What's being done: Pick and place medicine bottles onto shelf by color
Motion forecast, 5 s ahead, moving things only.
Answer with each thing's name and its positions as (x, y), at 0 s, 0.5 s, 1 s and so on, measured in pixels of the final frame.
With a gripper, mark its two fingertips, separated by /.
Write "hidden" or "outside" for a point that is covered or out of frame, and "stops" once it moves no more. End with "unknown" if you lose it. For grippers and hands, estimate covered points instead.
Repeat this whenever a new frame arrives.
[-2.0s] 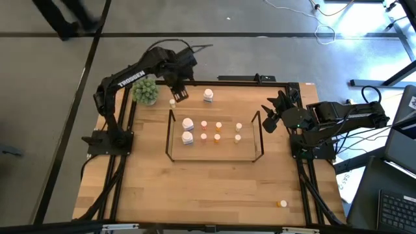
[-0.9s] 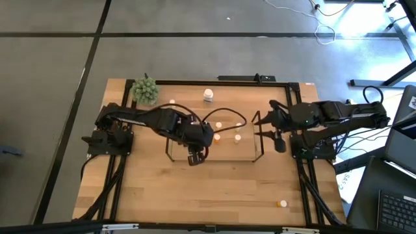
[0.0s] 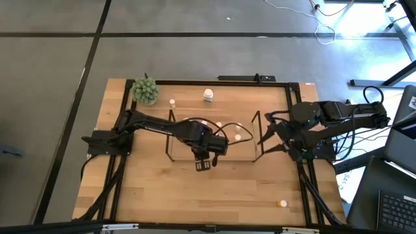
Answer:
robot's left gripper: (203, 149)/(204, 154) (203, 148)/(204, 153) (206, 148)/(207, 152) (205, 148)/(206, 153) (204, 148)/(206, 153) (202, 146)/(204, 154) (200, 146)/(203, 155) (195, 136)/(199, 145) (189, 122)/(193, 130) (180, 103)/(185, 110) (176, 91)/(180, 98)

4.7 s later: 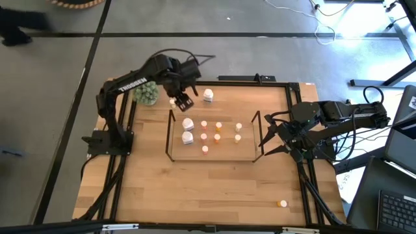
pale yellow medicine bottle with white cap: (172, 103) hidden (172, 103) hidden hidden hidden hidden hidden hidden (191, 97) (207, 122)
robot's left gripper: (178, 96)/(183, 102) (175, 93)/(177, 100) (170, 94)/(172, 100) (172, 96)/(173, 102) (172, 98)/(172, 105) (173, 99)/(173, 106) (173, 99)/(173, 104) (173, 100)/(173, 103) (175, 91)/(176, 94) (190, 90)/(190, 94) (206, 117)/(205, 121)

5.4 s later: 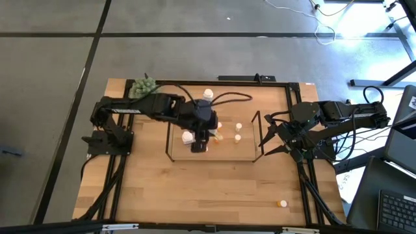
pale yellow medicine bottle with white cap: (216, 136) (227, 144) (228, 144) (228, 144) (228, 145) (228, 145) (228, 145) (228, 145) (227, 144) (227, 143) (231, 140)
robot's left gripper: (215, 130)/(215, 134) (223, 140)/(223, 145) (226, 138)/(226, 143) (226, 139)/(226, 143) (226, 140)/(226, 144) (226, 140)/(226, 144) (226, 140)/(226, 144) (226, 140)/(226, 144) (226, 140)/(226, 145) (227, 137)/(227, 146) (225, 134)/(225, 142)
robot's right gripper: (264, 155)/(259, 147) (264, 155)/(259, 147) (248, 147)/(246, 139) (241, 149)/(239, 141) (232, 146)/(231, 138) (226, 151)/(225, 143) (226, 151)/(224, 143) (225, 150)/(224, 144) stops

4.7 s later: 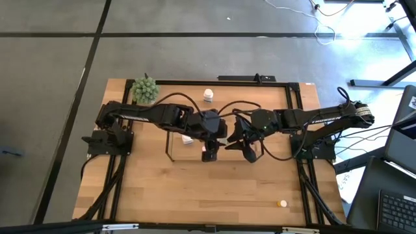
pale yellow medicine bottle with white cap: (227, 142) (235, 137) (244, 133) (246, 139) (248, 151) (247, 160) (244, 168) (239, 169) (235, 165) (234, 163) (234, 162)
robot's left gripper: (226, 135)/(226, 144) (223, 131)/(223, 140) (219, 124)/(220, 133) (218, 120)/(218, 129) (216, 119)/(217, 128) (213, 122)/(214, 130) (212, 123)/(213, 131) (212, 126)/(212, 134) (211, 135)/(211, 144) (211, 142)/(209, 151) (224, 148)/(221, 156)
robot's right gripper: (225, 149)/(224, 144) (228, 141)/(228, 136) (238, 137)/(239, 132) (239, 140)/(242, 136) (241, 153)/(244, 148) (241, 163)/(244, 159) (236, 167)/(240, 163) (233, 170)/(236, 166) (229, 165)/(232, 161) (228, 161)/(232, 158) (228, 161)/(232, 158)

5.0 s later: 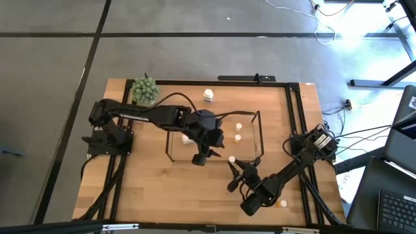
pale yellow medicine bottle with white cap: (234, 162) (235, 160) (237, 160) (237, 166) (236, 172) (236, 172) (235, 172) (235, 172) (234, 172) (232, 171) (233, 167)
robot's left gripper: (224, 148)/(221, 156) (226, 148)/(224, 156) (226, 148)/(223, 156) (223, 157)/(219, 164) (235, 163)/(232, 170) (235, 166)/(233, 173) (236, 168)/(233, 174) (236, 168)/(233, 174) (235, 170)/(233, 174) (235, 170)/(233, 174) (235, 163)/(233, 167)
robot's right gripper: (228, 161)/(232, 158) (229, 159)/(232, 156) (231, 159)/(234, 156) (231, 171)/(234, 167) (230, 172)/(233, 168) (229, 173)/(232, 169) (229, 173)/(232, 169) (229, 173)/(232, 169) (229, 173)/(232, 170) (228, 175)/(233, 169) (232, 179)/(237, 171)

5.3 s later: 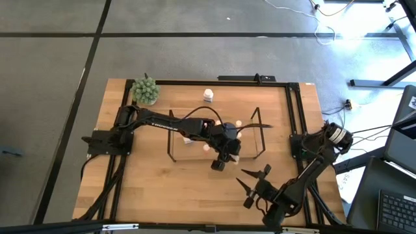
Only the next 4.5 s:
pale yellow medicine bottle with white cap: (235, 159) (238, 152) stops
robot's left gripper: (238, 157)/(236, 161) (240, 148)/(239, 152) (240, 147)/(239, 151) (239, 147)/(238, 151) (239, 147)/(238, 151) (239, 144)/(238, 149) (238, 145)/(237, 150) (237, 143)/(236, 149) (230, 136)/(230, 143) (214, 126)/(214, 133)
robot's right gripper: (236, 178)/(241, 170) (242, 175)/(247, 166) (246, 172)/(251, 163) (246, 173)/(251, 163) (246, 173)/(251, 163) (246, 173)/(251, 163) (246, 173)/(251, 163) (246, 172)/(251, 163) (252, 180)/(253, 169) (264, 183)/(262, 172)

